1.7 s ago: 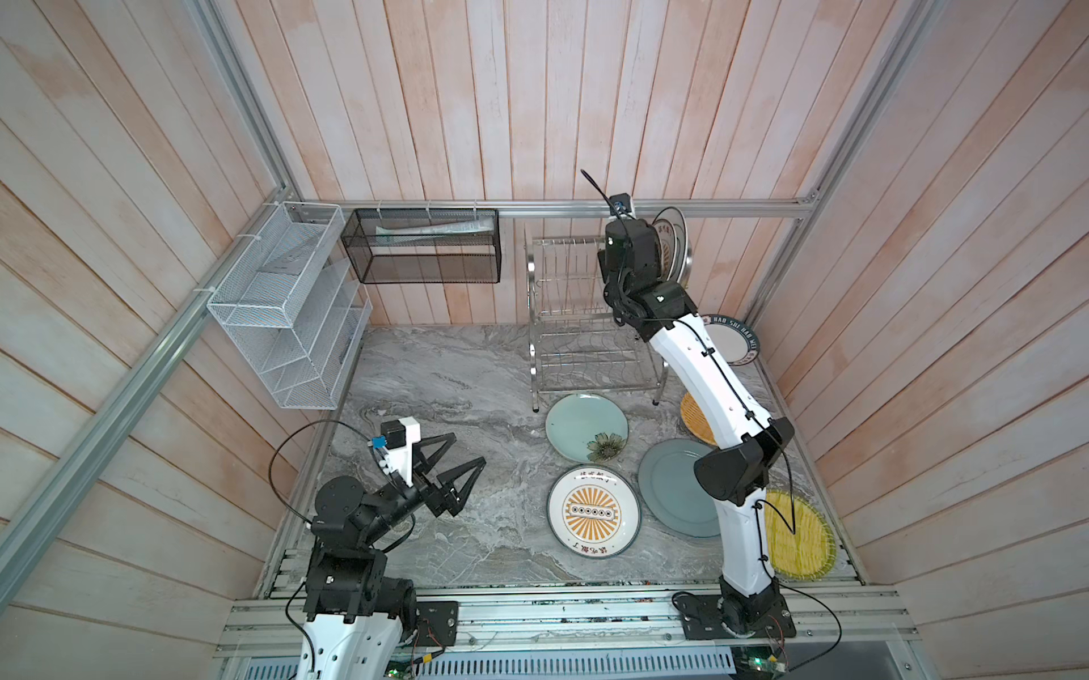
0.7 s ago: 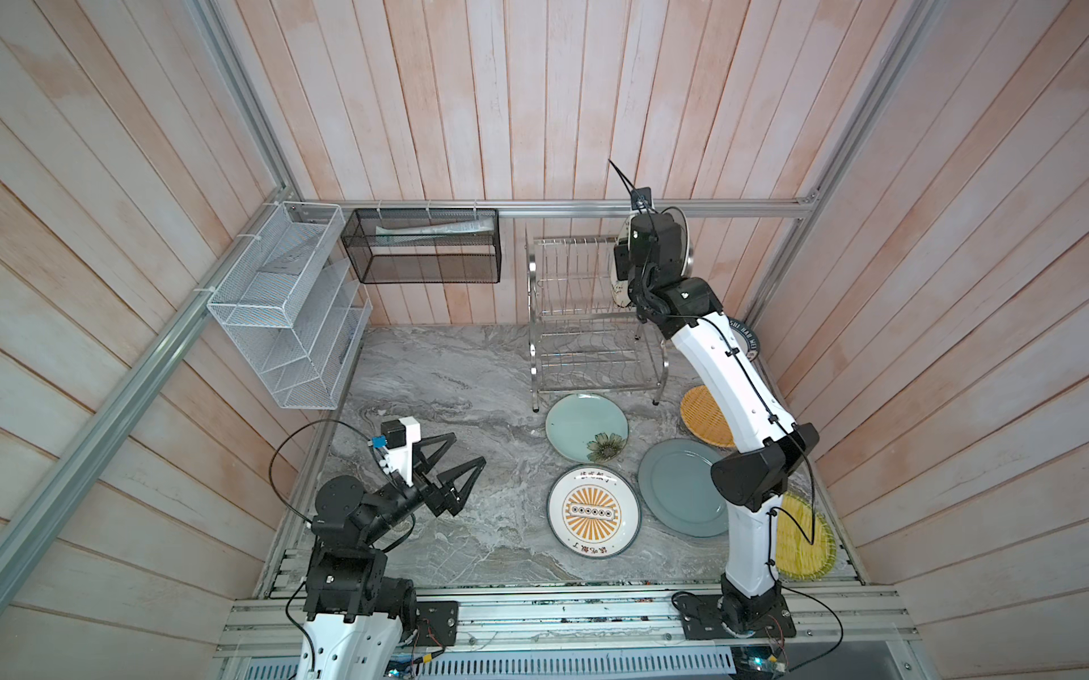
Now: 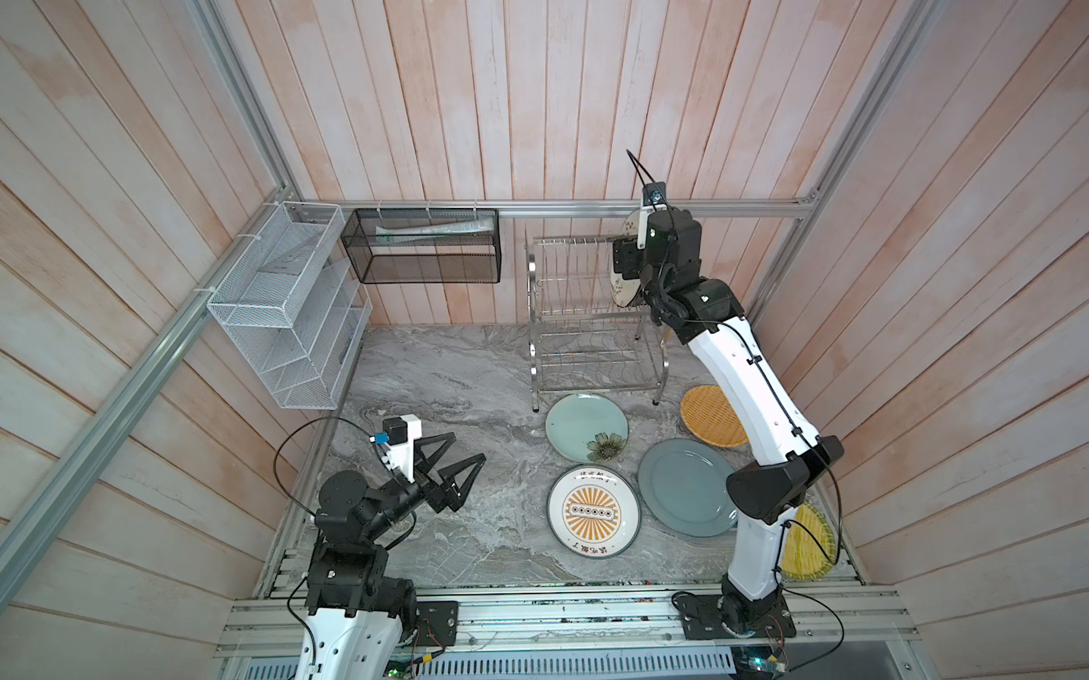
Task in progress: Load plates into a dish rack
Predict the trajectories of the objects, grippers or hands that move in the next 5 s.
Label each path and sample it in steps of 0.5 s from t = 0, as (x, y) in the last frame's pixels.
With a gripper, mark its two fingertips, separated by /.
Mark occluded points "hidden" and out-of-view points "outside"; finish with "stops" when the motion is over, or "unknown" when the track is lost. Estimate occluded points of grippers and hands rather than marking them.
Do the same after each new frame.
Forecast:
white plate with orange sunburst: (594, 512) (594, 512) (594, 512) (594, 512) (594, 512) (594, 512) (593, 513) (580, 497) (562, 471) stops
robot's left gripper: (455, 436)/(484, 456) (449, 436)/(479, 449) (474, 445)/(501, 451) (527, 504)/(553, 507) (540, 517)/(558, 516) (549, 514)/(561, 513) (556, 512)/(559, 511) (544, 495)/(545, 495) (523, 481)/(524, 481) stops
robot's right gripper: (621, 237)/(668, 231) (637, 254)/(692, 251) (664, 346)/(713, 347) (630, 422)/(668, 418) (621, 440)/(653, 436) (621, 440)/(651, 437) (622, 446)/(651, 443) (621, 445)/(649, 443) (607, 449)/(626, 446) (607, 451)/(616, 450) (606, 455)/(608, 455)

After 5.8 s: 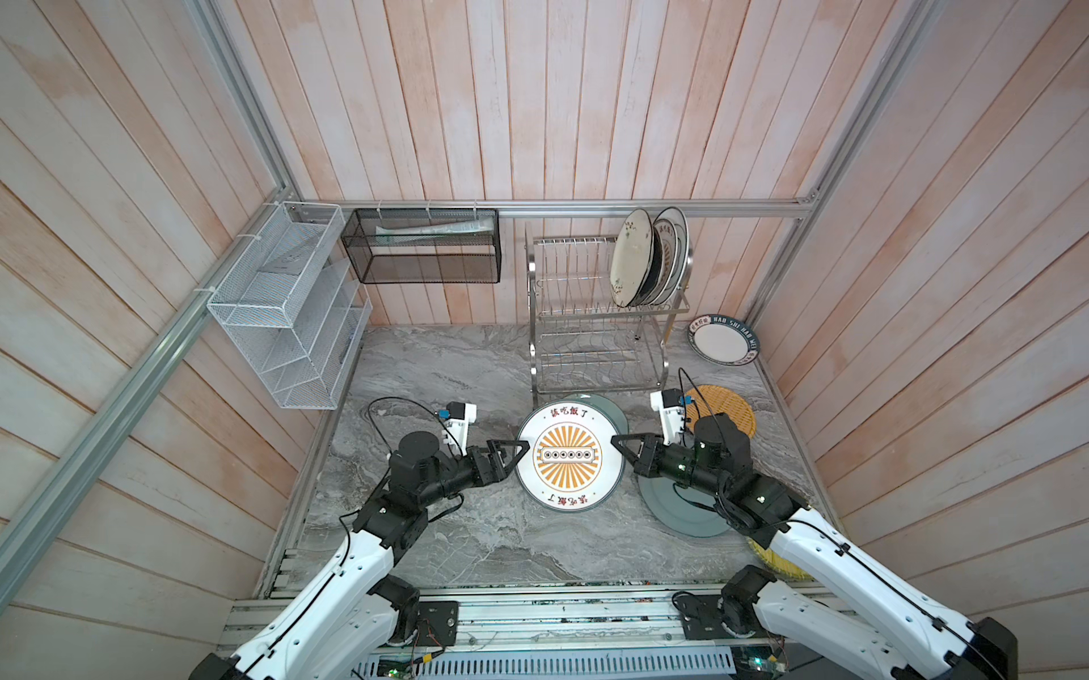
white plate with orange sunburst: (568, 456) (593, 359) (614, 244) (626, 222) (616, 235) (613, 241) (613, 246) (613, 250) (613, 255) stops
robot's left gripper: (506, 450)/(528, 445) (477, 426)/(509, 436) (461, 438)/(495, 456) (468, 446)/(500, 467) (473, 449)/(501, 476) stops
robot's right gripper: (613, 438)/(615, 438) (647, 349)/(650, 349) (665, 240)/(669, 241) (662, 211)/(666, 211) (639, 223)/(643, 222) (634, 225)/(638, 224) (631, 230)/(634, 229) (630, 236)/(634, 235) (628, 243)/(631, 243) (628, 250)/(632, 249) (627, 252)/(637, 250)

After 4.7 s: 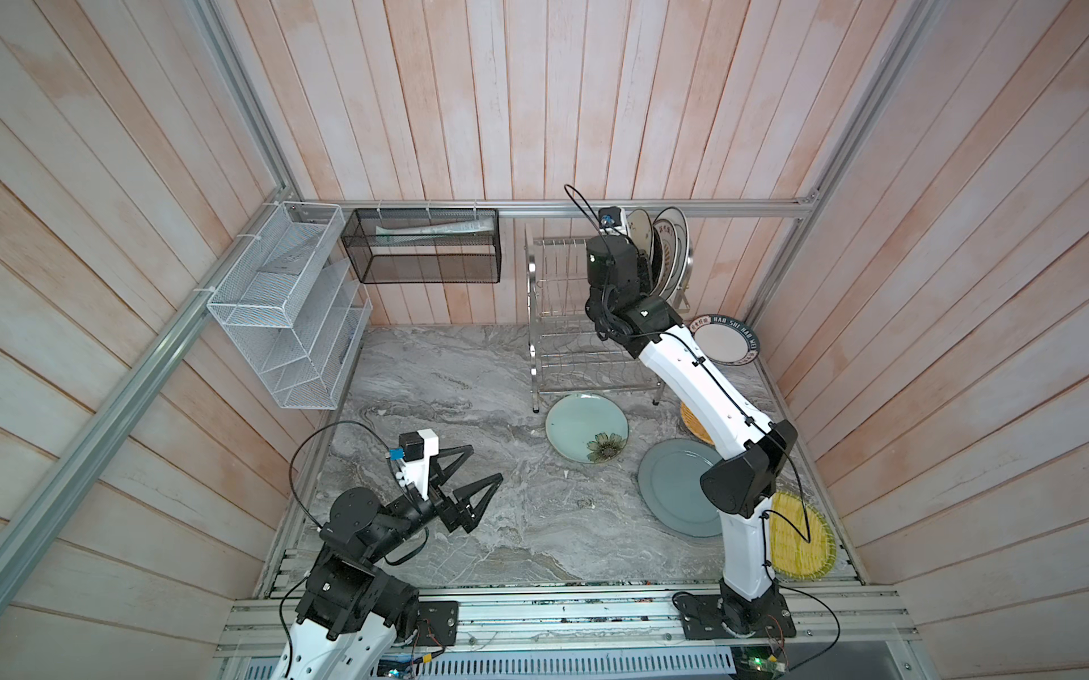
robot's left gripper: (473, 448)/(501, 477) (474, 448)/(502, 476) (475, 449)/(503, 474) (477, 453)/(507, 466) (478, 454)/(510, 459) (491, 472)/(519, 470) (507, 484)/(533, 480) stops
robot's right gripper: (627, 251)/(633, 250) (624, 252)/(640, 249) (618, 247)/(647, 242) (644, 276)/(703, 273) (647, 379)/(695, 375) (639, 412)/(681, 410) (641, 425)/(671, 432) (622, 427)/(644, 436) (613, 420)/(628, 427) (611, 424)/(619, 429) (619, 432)/(620, 433)

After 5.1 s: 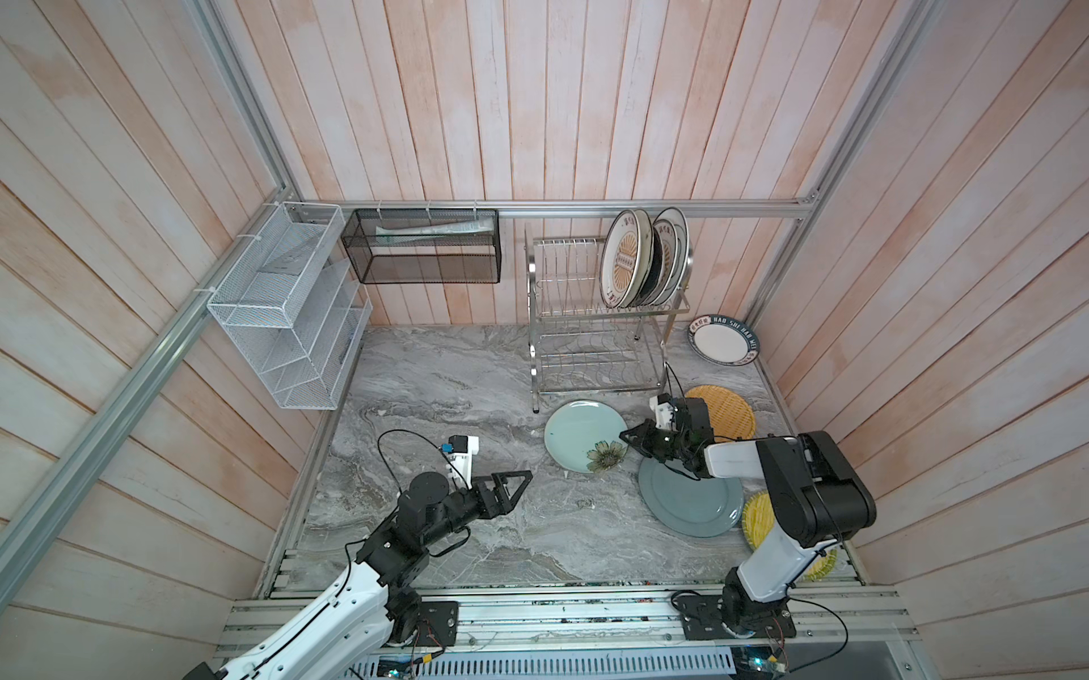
mint green flower plate: (585, 437) (594, 439) (601, 433) (608, 421) (615, 409) (616, 410) (604, 420) (595, 436) (589, 450) (604, 330) (604, 256)
robot's left gripper: (506, 477)/(530, 475) (501, 462)/(527, 466) (562, 431)/(593, 470) (613, 444)/(619, 477) (619, 430)/(622, 447) (620, 442)/(621, 445) (614, 449)/(614, 452) (599, 470)/(600, 474) (592, 479)/(594, 483) (623, 366)/(627, 369) (592, 249)/(595, 249)
robot's right gripper: (620, 435)/(622, 436) (632, 438)/(633, 439) (644, 431)/(646, 432) (653, 416)/(654, 418) (657, 414)/(659, 415) (656, 413)/(658, 415) (649, 391)/(659, 408) (660, 363)/(676, 390) (688, 359)/(708, 382) (659, 397)/(679, 406) (620, 434)/(642, 424)

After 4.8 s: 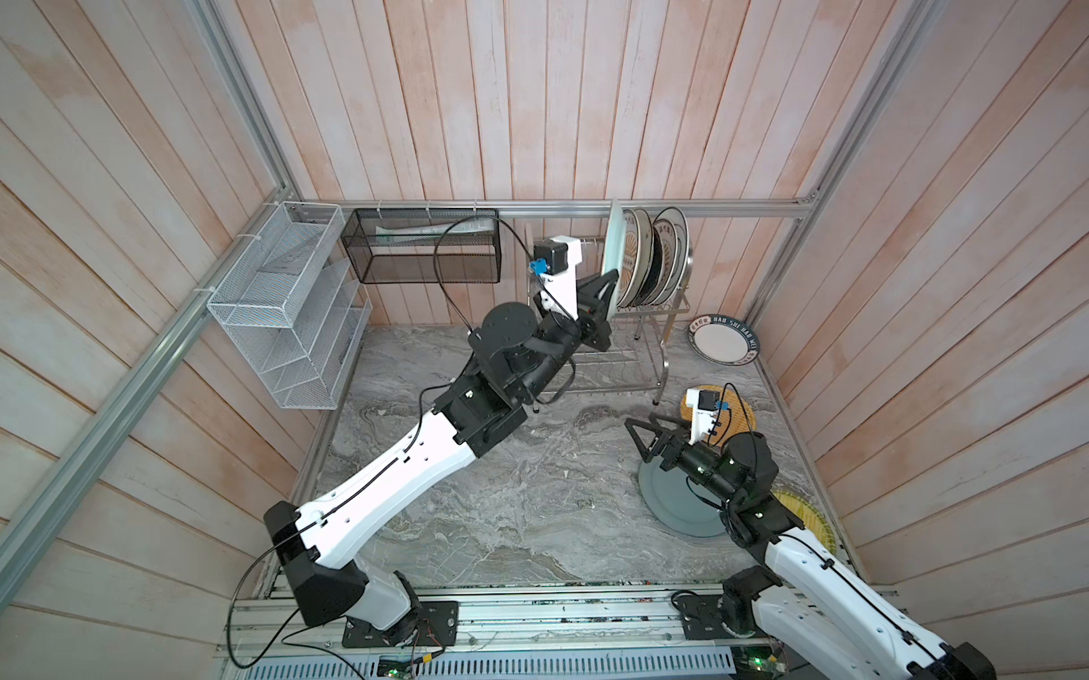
robot's left gripper: (611, 271)/(615, 272) (593, 248)/(596, 248) (601, 238)/(603, 238) (609, 245)/(612, 245) (620, 240)/(623, 240) (615, 248)/(618, 248) (615, 249)/(619, 249) (620, 242)/(630, 242) (616, 235)/(629, 235) (556, 241)/(569, 242) (512, 355)/(534, 375)
robot's right gripper: (628, 421)/(650, 415) (614, 437)/(637, 422) (616, 441)/(639, 421) (616, 440)/(640, 421) (615, 441)/(638, 422) (614, 441)/(637, 423) (613, 442)/(636, 424) (613, 442)/(636, 424) (613, 441)/(637, 423) (615, 439)/(640, 422) (620, 432)/(646, 419)

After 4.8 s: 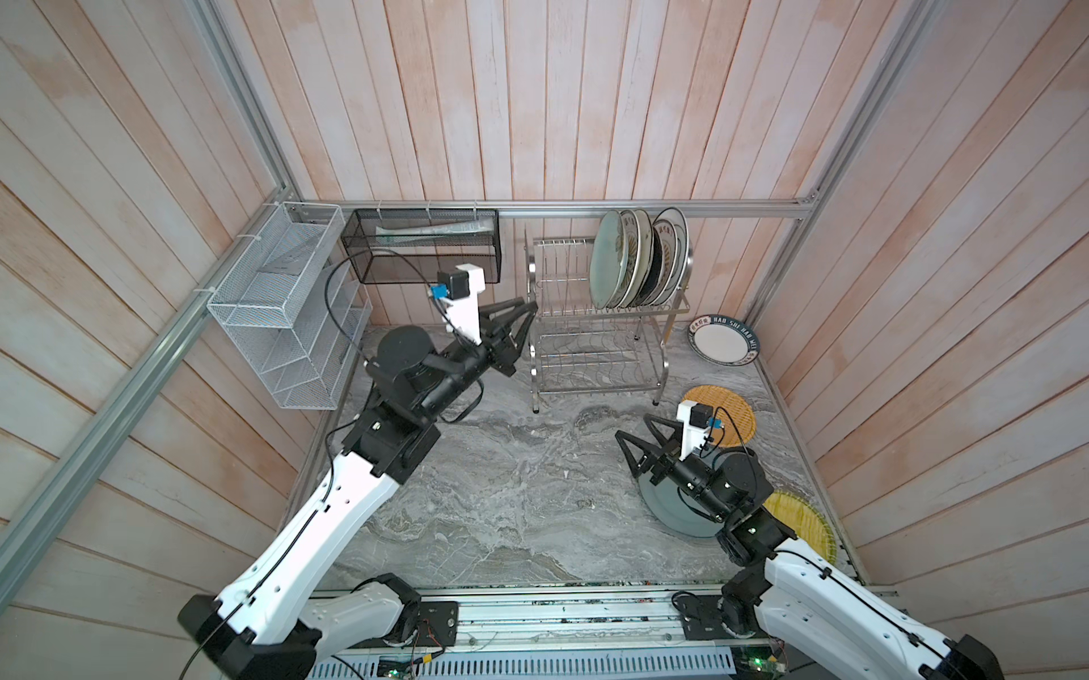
gray-blue plate: (691, 488) (691, 488) (691, 488) (691, 488) (691, 488) (687, 480) (682, 467) (679, 460) (642, 462) (598, 465) (577, 469)
robot's left gripper: (524, 301)/(536, 306) (511, 427)/(537, 463) (488, 454)/(520, 473) stops
robot's right gripper: (618, 432)/(645, 416) (632, 433)/(661, 433) (680, 459)/(703, 490) (705, 484)/(725, 524) (702, 503)/(719, 542) (702, 496)/(708, 523) (707, 498)/(707, 503) (705, 490)/(706, 493) (671, 487)/(672, 490) (628, 490)/(629, 492) (616, 488)/(617, 489)

